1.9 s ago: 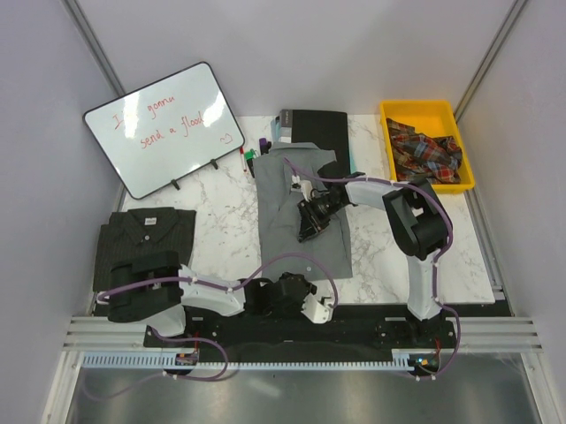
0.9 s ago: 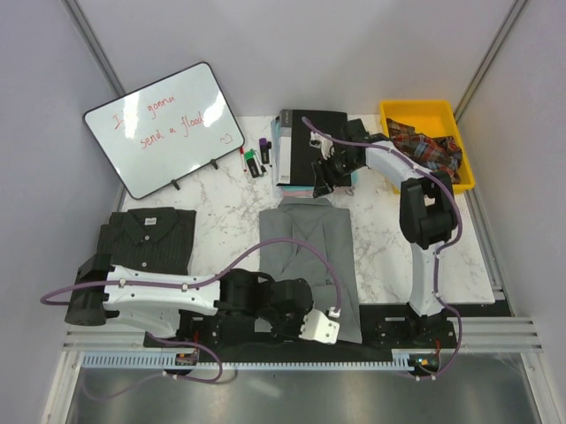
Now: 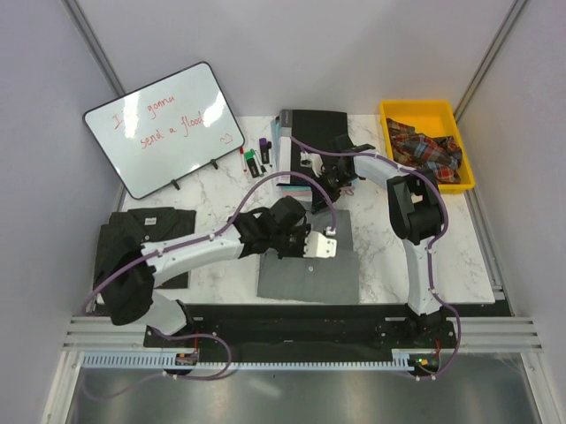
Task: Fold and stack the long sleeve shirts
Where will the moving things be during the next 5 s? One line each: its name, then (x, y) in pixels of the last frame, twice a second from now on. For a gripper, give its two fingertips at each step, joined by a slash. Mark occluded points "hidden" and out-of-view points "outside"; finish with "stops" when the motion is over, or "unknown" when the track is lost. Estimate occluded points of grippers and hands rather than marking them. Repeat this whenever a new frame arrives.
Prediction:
grey long sleeve shirt: (308, 256) (303, 262) (299, 269) (299, 272) (302, 269) (302, 269) (302, 271) (303, 263) (303, 256) (301, 254) (299, 253)
robot's left gripper: (305, 248)/(305, 248) (309, 224)/(309, 224) (289, 263)/(289, 263) (298, 259)/(298, 259) (298, 259)/(298, 259) (298, 261)/(298, 261) (298, 260)/(298, 260) (307, 228)/(307, 228) (300, 223)/(300, 223) (295, 223)/(295, 223) (292, 223)/(292, 223)
robot's right gripper: (312, 213)/(315, 209) (313, 217)/(315, 214) (311, 214)/(313, 209) (304, 213)/(306, 210) (307, 232)/(308, 231) (306, 228)/(306, 226) (306, 231)/(307, 229) (307, 235)/(308, 233) (308, 235)/(308, 234) (305, 221)/(306, 219) (303, 233)/(304, 231)

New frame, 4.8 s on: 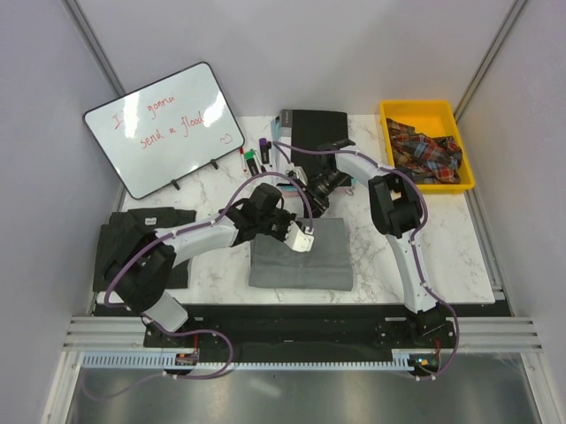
grey long sleeve shirt: (301, 253) (297, 251) (297, 250) (298, 250) (298, 247) (300, 231) (300, 230) (300, 235) stops
robot's left gripper: (294, 222)/(294, 222) (286, 220)/(286, 220) (285, 223)/(285, 223) (289, 198)/(285, 213) (275, 230)/(280, 243) (275, 227)/(284, 235) (287, 217)/(296, 226) (277, 274)/(288, 271) (274, 264)/(282, 261) (274, 261)/(283, 258) (261, 248)/(271, 246)
robot's right gripper: (304, 226)/(305, 224) (303, 233)/(304, 231) (303, 225)/(305, 221) (324, 183)/(331, 174) (323, 232)/(330, 229) (320, 215)/(329, 211) (309, 217)/(316, 214) (315, 261)/(323, 263) (317, 260)/(324, 261) (304, 263)/(310, 264) (321, 242)/(330, 240)

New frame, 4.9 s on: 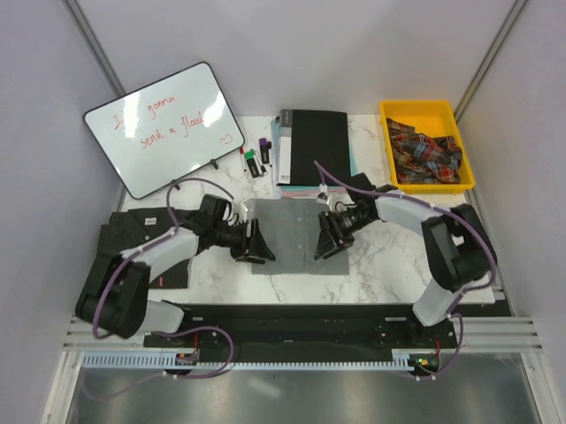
grey long sleeve shirt: (300, 237) (300, 237) (300, 236) (299, 235) (295, 227) (288, 227) (300, 254) (301, 255) (295, 259) stops
robot's left gripper: (265, 261)/(274, 258) (246, 212)/(262, 211) (248, 221)/(264, 218) (261, 216)/(268, 214) (268, 177)/(268, 177) (257, 239)/(257, 239) (253, 262)/(246, 281) (265, 231)/(258, 248) (275, 246)/(273, 254) (291, 246)/(300, 252) (314, 214)/(316, 224)
robot's right gripper: (315, 256)/(323, 256) (335, 221)/(353, 221) (329, 211)/(345, 212) (328, 212)/(334, 213) (328, 182)/(328, 182) (330, 230)/(330, 230) (353, 280)/(341, 262) (358, 258)/(349, 227) (357, 211)/(375, 197) (376, 212)/(393, 218) (370, 231)/(382, 236)

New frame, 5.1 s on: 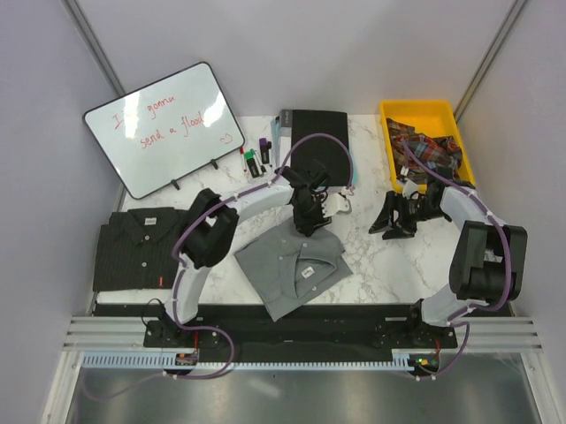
grey long sleeve shirt: (293, 262) (267, 234) (267, 234) (280, 249) (287, 256) stops
robot's left gripper: (308, 226)/(309, 235) (240, 209)/(251, 212) (256, 222)/(267, 227) (297, 261)/(307, 266) (282, 208)/(289, 219) (282, 203)/(283, 214) (285, 221)/(285, 221) (291, 213)/(290, 225) (304, 214)/(301, 228) (308, 220)/(303, 236) (309, 232)/(309, 232)
robot's right gripper: (369, 231)/(382, 237) (357, 233)/(368, 238) (321, 227)/(330, 229) (328, 233)/(337, 234) (329, 233)/(335, 233) (325, 231)/(331, 231) (325, 234)/(330, 234) (323, 234)/(329, 233) (322, 232)/(327, 232) (318, 233)/(322, 234) (319, 234)/(319, 234)

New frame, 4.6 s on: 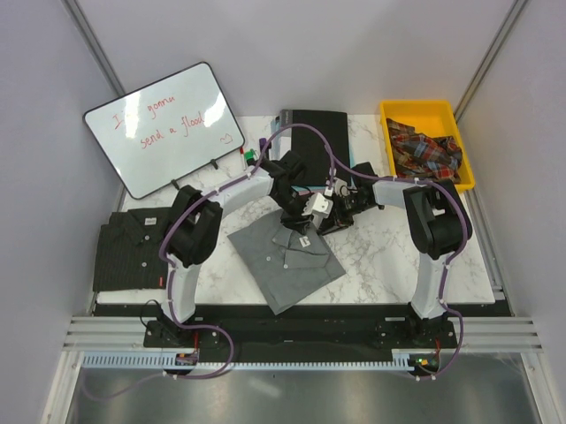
grey long sleeve shirt: (287, 258) (287, 258) (287, 258) (296, 259) (310, 255) (317, 252) (315, 249) (310, 242) stops
robot's left gripper: (309, 226)/(305, 234) (311, 229)/(310, 232) (296, 225)/(293, 237) (292, 271)/(292, 279) (329, 255)/(332, 266) (296, 271)/(302, 272) (283, 268)/(290, 264) (250, 244)/(262, 235) (234, 261)/(247, 245) (233, 262)/(247, 245) (233, 267)/(249, 247)
robot's right gripper: (318, 233)/(320, 233) (319, 234)/(319, 234) (319, 234)/(319, 234) (315, 219)/(315, 219) (315, 187)/(328, 181) (338, 260)/(344, 261) (339, 280)/(347, 285) (323, 244)/(330, 242) (284, 284)/(285, 270) (272, 291)/(270, 277) (276, 280)/(276, 280)

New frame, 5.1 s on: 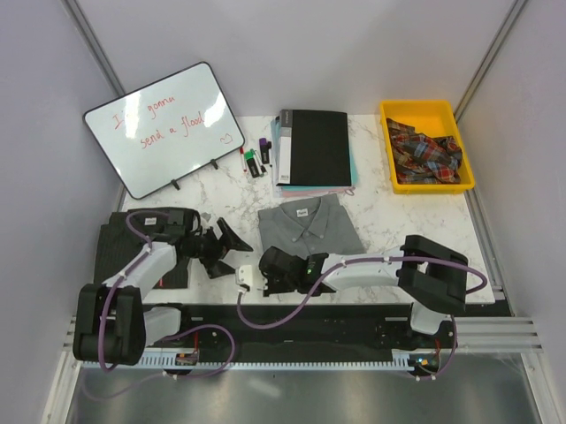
grey long sleeve shirt: (310, 239) (303, 239) (299, 240) (295, 244) (263, 237) (220, 243) (183, 236) (166, 235) (160, 242) (152, 241) (147, 243)
robot's left gripper: (236, 270)/(251, 250) (253, 268)/(267, 247) (262, 259)/(275, 240) (268, 249)/(272, 243) (249, 224)/(249, 224) (204, 229)/(204, 229) (172, 221)/(172, 221) (154, 212)/(154, 212) (135, 230)/(135, 230) (117, 232)/(117, 232) (97, 233)/(113, 235)
robot's right gripper: (274, 278)/(274, 278) (263, 266)/(263, 266) (255, 264)/(255, 264) (252, 269)/(252, 269) (251, 277)/(256, 244) (263, 250)/(274, 219) stops

